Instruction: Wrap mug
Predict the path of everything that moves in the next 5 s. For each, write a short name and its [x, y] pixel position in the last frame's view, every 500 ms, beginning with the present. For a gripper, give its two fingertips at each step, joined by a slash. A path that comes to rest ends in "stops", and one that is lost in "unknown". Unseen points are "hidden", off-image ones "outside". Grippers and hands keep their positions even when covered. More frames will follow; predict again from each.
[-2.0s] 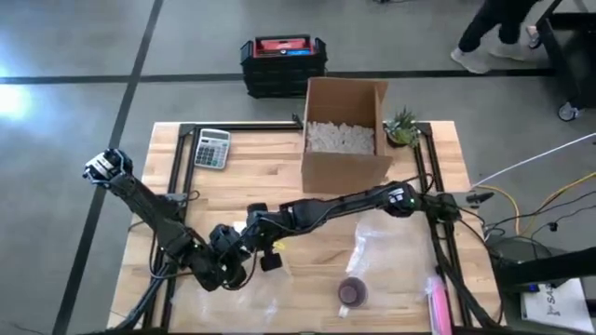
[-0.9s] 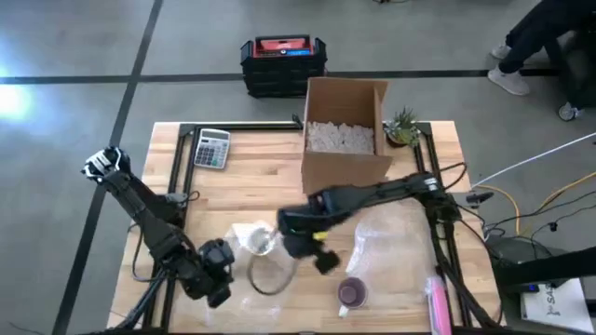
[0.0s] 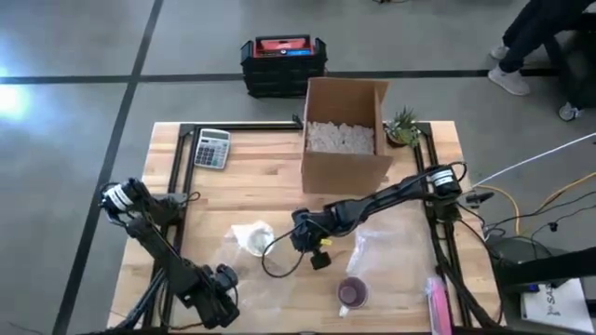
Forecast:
bubble wrap sheet: [241, 278] [241, 278] [242, 278] [244, 278] [252, 275] [257, 269] [258, 267] [258, 264] [259, 262] [258, 262] [254, 266]
left gripper: [219, 275]/[234, 288] [219, 262]/[237, 274] [223, 267]/[233, 274] [227, 271]/[230, 274] [232, 267]/[236, 270] [249, 253]/[252, 255] [253, 250]/[257, 253] [257, 248]/[261, 250] [260, 246]/[264, 248] [259, 246]/[263, 248] [247, 252]/[255, 258]
right gripper: [292, 232]/[296, 250] [288, 235]/[292, 254] [288, 235]/[292, 254] [288, 235]/[292, 254] [287, 236]/[291, 255] [283, 240]/[288, 259] [285, 251]/[291, 268] [287, 261]/[295, 278] [285, 266]/[293, 282] [269, 250]/[274, 262] [269, 248]/[273, 257]

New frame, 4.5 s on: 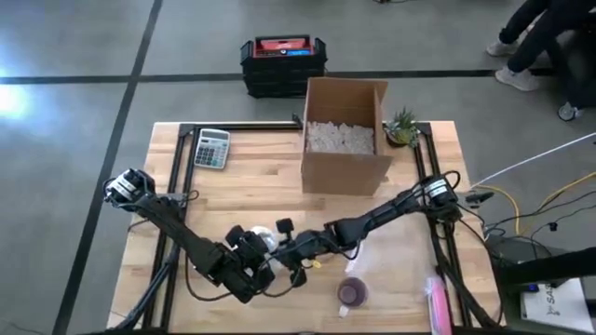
bubble wrap sheet: [258, 262] [254, 266] [249, 269] [249, 273] [251, 275] [253, 275] [255, 273] [261, 259] stops
left gripper: [259, 246]/[263, 248] [247, 252]/[255, 258] [235, 258]/[248, 268] [232, 268]/[247, 279] [236, 279]/[251, 289] [246, 285]/[253, 291] [244, 273]/[248, 276] [250, 246]/[254, 249] [255, 242]/[258, 246] [250, 241]/[256, 249] [245, 240]/[253, 252]
right gripper: [269, 250]/[274, 262] [269, 248]/[273, 257] [269, 246]/[271, 252] [270, 245]/[272, 249] [271, 245]/[273, 249] [271, 242]/[273, 248] [269, 231]/[273, 242] [271, 234]/[276, 249] [275, 232]/[281, 247] [275, 234]/[281, 249] [273, 237]/[278, 250]

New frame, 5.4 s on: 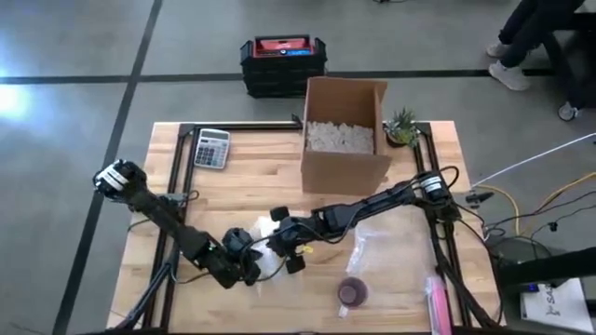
white mug: [264, 240] [272, 239] stops
bubble wrap sheet: [265, 251] [277, 250] [287, 250] [287, 249] [285, 249] [285, 249] [286, 248] [284, 247] stops
left gripper: [247, 241]/[256, 254] [255, 238]/[263, 251] [267, 234]/[273, 244] [272, 232]/[277, 241] [269, 230]/[275, 242] [266, 229]/[274, 243] [270, 232]/[277, 243] [269, 228]/[277, 241] [261, 233]/[269, 247] [260, 237]/[268, 248] [269, 236]/[273, 243]
right gripper: [266, 237]/[269, 245] [282, 232]/[283, 237] [291, 225]/[294, 235] [287, 228]/[290, 239] [280, 233]/[283, 241] [281, 234]/[283, 239] [282, 232]/[284, 237] [279, 236]/[281, 242] stops

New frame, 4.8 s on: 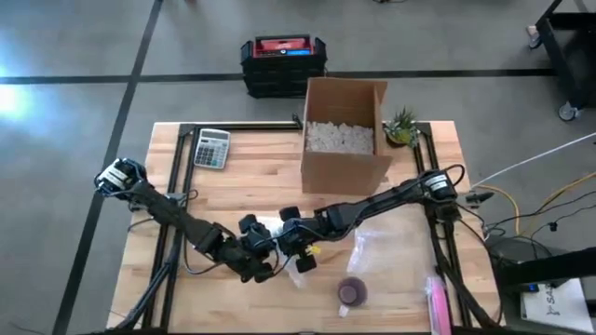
left gripper: [268, 235]/[274, 244] [270, 237]/[273, 241] [272, 237]/[275, 240] [274, 236]/[277, 240] [276, 235]/[278, 239] [275, 234]/[278, 238] [274, 233]/[277, 238] [267, 228]/[273, 240] [271, 228]/[277, 240] [275, 228]/[280, 238] [270, 222]/[276, 236]
right gripper: [278, 237]/[280, 243] [277, 234]/[279, 243] [277, 234]/[280, 244] [278, 234]/[281, 244] [278, 234]/[281, 245] [295, 232]/[299, 248] [287, 239]/[292, 254] [280, 239]/[283, 248] [279, 234]/[282, 241] [281, 231]/[283, 237] [280, 230]/[282, 236]

